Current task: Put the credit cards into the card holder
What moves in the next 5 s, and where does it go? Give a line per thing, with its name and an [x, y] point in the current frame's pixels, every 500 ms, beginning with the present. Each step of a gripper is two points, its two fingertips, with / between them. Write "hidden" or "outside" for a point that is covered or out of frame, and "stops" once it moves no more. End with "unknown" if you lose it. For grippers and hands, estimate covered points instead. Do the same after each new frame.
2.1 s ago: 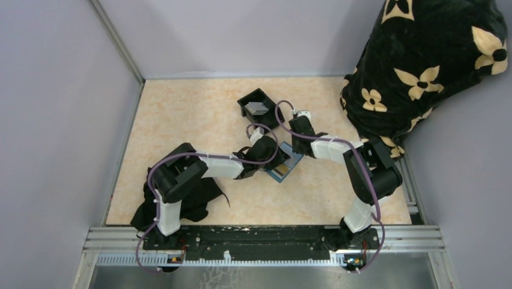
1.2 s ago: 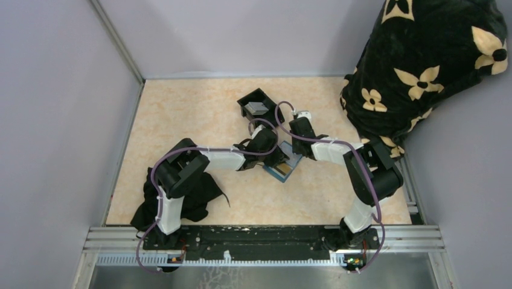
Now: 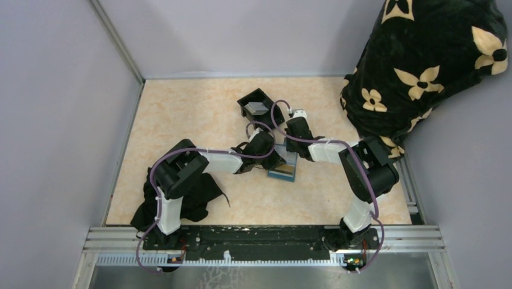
blue card holder: [282, 162] [281, 163] [276, 165] [272, 162] [267, 159] [261, 155] [258, 153] stops
robot's left gripper: [284, 161]/[284, 161] [282, 161]/[282, 161] [279, 163]/[279, 163] [272, 160]/[272, 160] [265, 155]/[265, 155] [259, 153]/[259, 152] [257, 141]/[258, 140] [237, 143]/[252, 135] [222, 131]/[237, 118] [219, 129]/[232, 117] [222, 124]/[236, 112]
robot's right gripper: [290, 145]/[290, 145] [288, 146]/[288, 146] [285, 147]/[285, 147] [284, 148]/[285, 148] [283, 150]/[283, 150] [278, 154]/[279, 154] [282, 160]/[282, 160] [278, 142]/[286, 141] [258, 107]/[277, 103] [247, 98]/[265, 93] [248, 104]/[264, 99]

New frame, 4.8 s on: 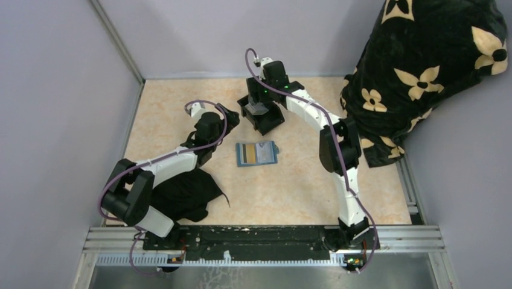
robot's right gripper: [249, 100]/[265, 95] [249, 104]/[263, 100] [249, 106]/[262, 102] [250, 107]/[259, 105] [250, 106]/[256, 105] [249, 106]/[255, 105] [248, 107]/[254, 106] [248, 107]/[252, 106] [248, 106]/[252, 105] [253, 106]/[255, 106] [260, 101]/[260, 101]

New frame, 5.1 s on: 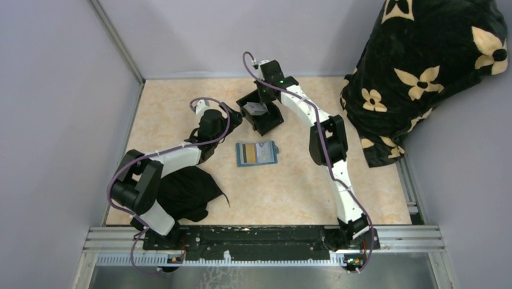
white credit card: hidden hidden hidden hidden hidden [259, 136] [256, 143] [256, 147] [255, 152] [256, 148] [255, 143]
robot's left gripper: [226, 124]/[240, 113] [224, 123]/[238, 112] [224, 113]/[238, 103] [237, 128]/[249, 122] [246, 142]/[251, 128] [252, 154]/[256, 135] [252, 153]/[255, 133] [254, 151]/[256, 138] [255, 151]/[256, 146] [257, 149]/[257, 149] [255, 139]/[255, 139]
robot's right gripper: [261, 100]/[262, 100] [264, 100]/[264, 99] [271, 93]/[272, 93] [279, 113]/[279, 113] [269, 140]/[269, 140] [262, 141]/[263, 141] [255, 149]/[255, 148] [251, 153]/[251, 153] [249, 157]/[250, 156] [252, 160]/[255, 155] [257, 158]/[269, 149]

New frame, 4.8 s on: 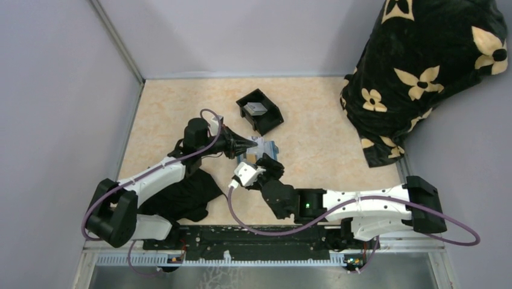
white credit card: [255, 146] [254, 139] [254, 133] [255, 132] [256, 133] [257, 133] [258, 132] [260, 133] [263, 138] [265, 148] [265, 149]
robot's left gripper: [256, 144]/[256, 144] [254, 137]/[254, 137] [255, 130]/[255, 130] [257, 131]/[257, 131] [258, 132]/[258, 132] [261, 132]/[261, 132] [260, 131]/[260, 131] [258, 135]/[257, 132] [250, 140]/[250, 137] [246, 144]/[247, 142] [244, 153]/[245, 152]
robot's right gripper: [255, 162]/[264, 153] [262, 143]/[274, 138] [266, 130]/[275, 129] [262, 134]/[269, 134] [262, 136]/[267, 136] [262, 136]/[265, 136] [263, 134]/[263, 134] [263, 135]/[264, 135] [269, 139]/[269, 139] [271, 149]/[272, 149] [274, 148]/[274, 148]

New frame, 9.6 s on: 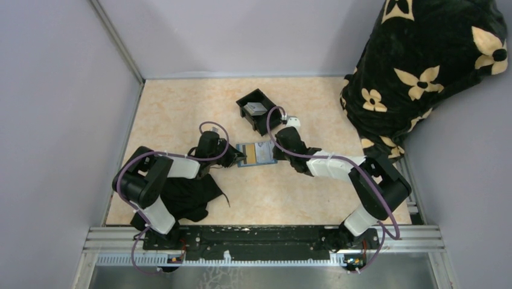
robot's right gripper: [274, 149]/[275, 149] [274, 148]/[274, 148] [271, 147]/[272, 147] [262, 145]/[263, 145] [258, 148]/[258, 148] [257, 146]/[257, 146] [258, 148]/[258, 148] [260, 150]/[260, 150] stops

